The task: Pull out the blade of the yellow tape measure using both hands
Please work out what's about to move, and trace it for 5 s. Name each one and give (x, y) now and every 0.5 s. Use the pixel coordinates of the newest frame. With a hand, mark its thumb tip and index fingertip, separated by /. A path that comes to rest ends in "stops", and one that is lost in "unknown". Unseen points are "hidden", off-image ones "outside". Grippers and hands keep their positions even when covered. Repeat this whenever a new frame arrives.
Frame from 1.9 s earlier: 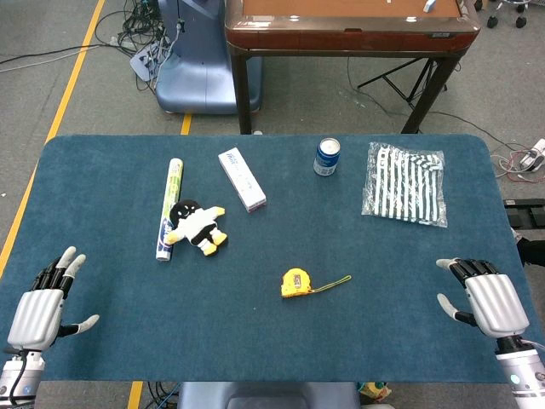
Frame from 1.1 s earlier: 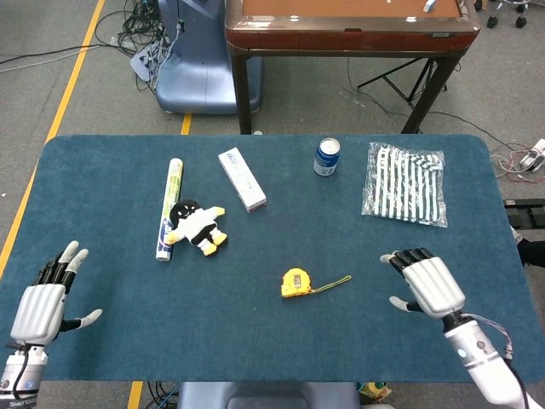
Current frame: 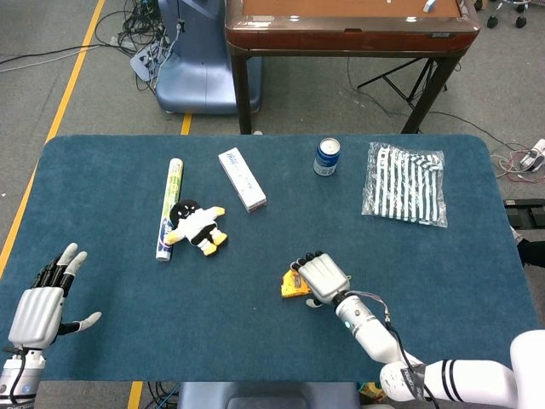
yellow tape measure: (295, 283) (295, 283) (295, 282) (293, 280) (273, 260) (245, 251) (228, 250) (218, 251) (213, 251) (208, 251) (205, 252)
left robot hand: (100, 314)/(85, 254) (100, 315)/(86, 255) (99, 315)/(84, 254) (98, 314)/(83, 253) (119, 284)/(111, 223) (149, 269)/(138, 212) (167, 266)/(156, 206) (181, 267)/(169, 205) (189, 267)/(178, 206) (194, 267)/(184, 207) (197, 267)/(186, 206)
right robot hand: (307, 302)/(293, 266) (306, 300)/(290, 265) (302, 297)/(287, 264) (298, 293)/(284, 262) (278, 273)/(268, 240) (250, 266)/(243, 231) (233, 266)/(228, 229) (223, 267)/(217, 231) (218, 266)/(213, 230) (212, 267)/(207, 230) (209, 268)/(204, 231)

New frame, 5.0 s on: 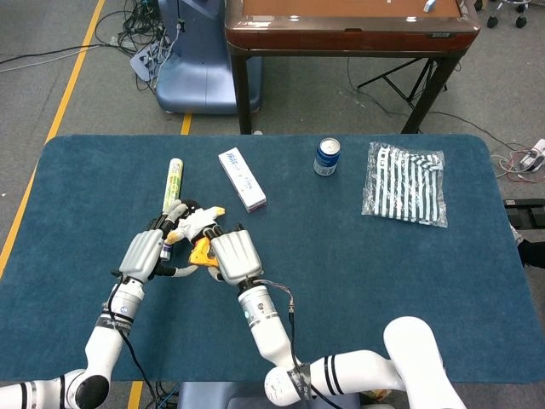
left robot hand: (197, 267)/(186, 206) (198, 267)/(186, 206) (193, 265)/(180, 206) (190, 264)/(178, 208) (186, 260)/(179, 223) (181, 255)/(175, 234) (175, 252)/(168, 242) (176, 253)/(169, 243) (172, 251)/(168, 244) stops

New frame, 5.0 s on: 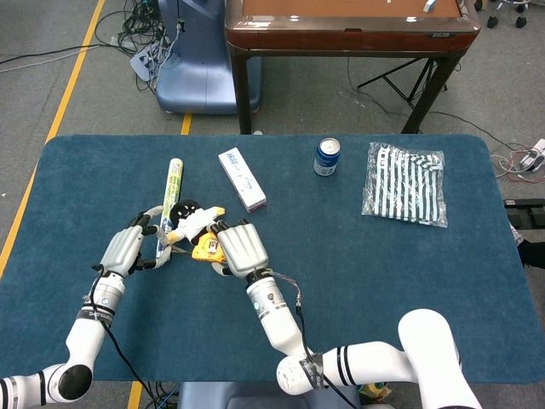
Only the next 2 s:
yellow tape measure: (208, 248) (209, 248) (214, 249) (226, 252) (247, 257)
left robot hand: (169, 248)/(167, 244) (169, 247)/(167, 244) (160, 245)/(158, 241) (138, 243)/(136, 239) (116, 242)/(113, 239)
right robot hand: (213, 263)/(209, 227) (213, 264)/(209, 227) (218, 265)/(214, 228) (231, 268)/(225, 231) (251, 273)/(245, 236)

